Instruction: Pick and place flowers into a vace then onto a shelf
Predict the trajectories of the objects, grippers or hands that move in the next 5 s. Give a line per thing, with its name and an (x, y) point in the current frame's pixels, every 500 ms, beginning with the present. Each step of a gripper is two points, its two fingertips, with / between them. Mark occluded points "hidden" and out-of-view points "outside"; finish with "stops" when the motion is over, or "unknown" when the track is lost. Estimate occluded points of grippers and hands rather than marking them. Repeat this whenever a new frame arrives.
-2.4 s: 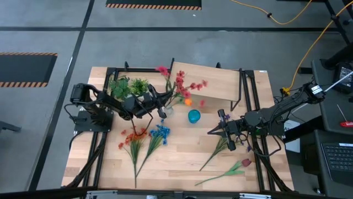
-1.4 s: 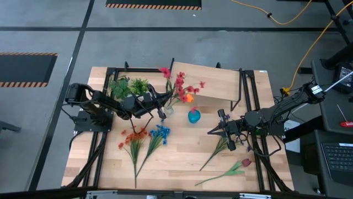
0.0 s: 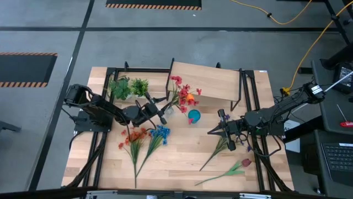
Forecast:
robot's left gripper: (169, 97)/(172, 101) (166, 112)/(168, 115) (167, 130)/(167, 130) (166, 136)/(166, 136) stops
robot's right gripper: (208, 134)/(208, 134) (208, 134)/(208, 134) (206, 132)/(206, 132) (210, 142)/(210, 142) (218, 150)/(218, 150) (219, 154)/(219, 153) (218, 156)/(219, 151) (219, 154)/(219, 147) (221, 151)/(220, 145) (220, 151)/(219, 148) (219, 145)/(219, 145)

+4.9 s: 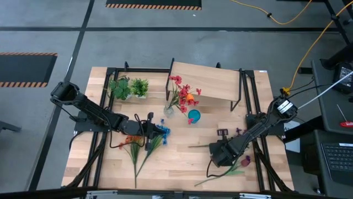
purple flower bunch: (228, 145) (224, 140) (221, 134) (219, 129) (215, 127) (208, 128) (202, 128) (196, 128) (191, 125) (190, 123) (191, 130)
dark pink tulip: (230, 172) (223, 173) (218, 171) (214, 168) (213, 166) stops
robot's left gripper: (166, 133)/(166, 133) (167, 136)/(167, 137) (167, 136)/(167, 138) (166, 138)/(166, 140) (167, 138)/(166, 141) (169, 135)/(168, 141) (183, 144)/(181, 152) (185, 140)/(184, 146) (183, 141)/(183, 147) (183, 142)/(182, 147) (182, 145)/(182, 145)
robot's right gripper: (219, 146)/(219, 146) (217, 142)/(217, 142) (212, 139)/(212, 139) (213, 135)/(213, 135) (210, 136)/(210, 136) (203, 138)/(203, 138) (197, 138)/(197, 138) (192, 140)/(192, 140) (187, 136)/(187, 136) (186, 136)/(186, 136) (186, 139)/(185, 138)

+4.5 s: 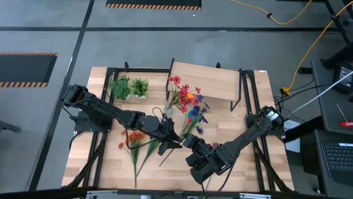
purple flower bunch: (190, 123) (191, 130) (191, 137) (191, 145) (186, 149) (183, 144) (185, 139) (188, 137) (191, 137) (189, 142) (187, 147)
robot's left gripper: (183, 142)/(182, 147) (182, 145)/(182, 145) (180, 146)/(180, 146) (175, 155)/(175, 156) (176, 160)/(176, 160) (176, 152)/(176, 152) (180, 148)/(180, 148) (184, 140)/(184, 140) (180, 144)/(180, 144) (183, 145)/(183, 145) (186, 144)/(186, 144)
robot's right gripper: (186, 136)/(186, 136) (186, 139)/(185, 138) (193, 150)/(191, 147) (207, 158)/(207, 158) (212, 160)/(212, 159) (209, 159)/(209, 159) (209, 159)/(209, 159) (209, 159)/(209, 159) (207, 157)/(207, 157) (205, 158)/(205, 158) (203, 155)/(203, 155)

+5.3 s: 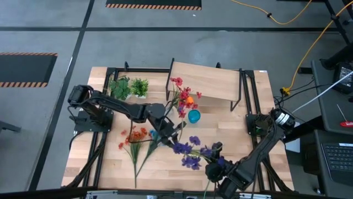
purple flower bunch: (186, 150) (163, 145) (169, 135) (183, 124) (167, 109) (158, 100) (160, 96) (161, 91) (163, 89) (165, 92) (167, 96)
robot's left gripper: (181, 152)/(181, 152) (170, 150)/(170, 150) (174, 138)/(174, 138) (179, 127)/(179, 127) (172, 115)/(172, 115) (166, 109)/(166, 109) (163, 104)/(163, 104) (168, 97)/(168, 97) (173, 97)/(173, 97) (175, 101)/(175, 101) (174, 99)/(175, 103)

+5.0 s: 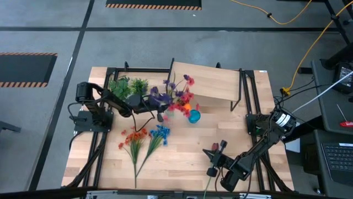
purple flower bunch: (167, 96) (161, 98) (156, 100) (157, 101) (157, 103) (158, 106) stops
robot's left gripper: (174, 99)/(175, 103) (169, 97)/(170, 102) (163, 100)/(165, 106) (160, 105)/(162, 110) (154, 109)/(155, 115) (148, 115)/(149, 121) (143, 122)/(143, 128) (145, 134)/(146, 139) (149, 146)/(150, 151) (154, 154)/(154, 159) (155, 152)/(156, 157)
robot's right gripper: (203, 150)/(203, 150) (203, 151)/(203, 151) (203, 151)/(203, 151) (203, 151)/(203, 151) (203, 151)/(203, 151) (203, 151)/(203, 151) (203, 151)/(203, 151) (202, 153)/(202, 153) (201, 159)/(201, 159) (206, 156)/(206, 156) (212, 162)/(212, 162)

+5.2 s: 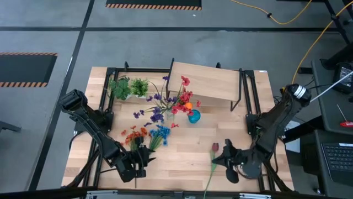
dark pink tulip: (212, 165) (212, 165) (212, 165) (212, 165) (212, 165) (212, 165) (212, 165) (212, 164) (211, 162) (209, 158) (206, 154)
robot's left gripper: (156, 152)/(156, 157) (156, 151)/(156, 157) (158, 148)/(158, 153) (159, 146)/(159, 151) (159, 145)/(160, 150) (160, 145)/(160, 150) (161, 146)/(161, 151) (160, 147)/(160, 152) (162, 152)/(162, 158) (155, 159)/(155, 164) (158, 152)/(158, 157)
robot's right gripper: (213, 162)/(213, 162) (213, 167)/(213, 167) (216, 167)/(217, 166) (214, 171)/(221, 167) (212, 172)/(218, 168) (209, 171)/(215, 168) (210, 167)/(216, 165) (212, 165)/(215, 163) (213, 160)/(213, 160) (210, 157)/(210, 157) (206, 154)/(206, 154)

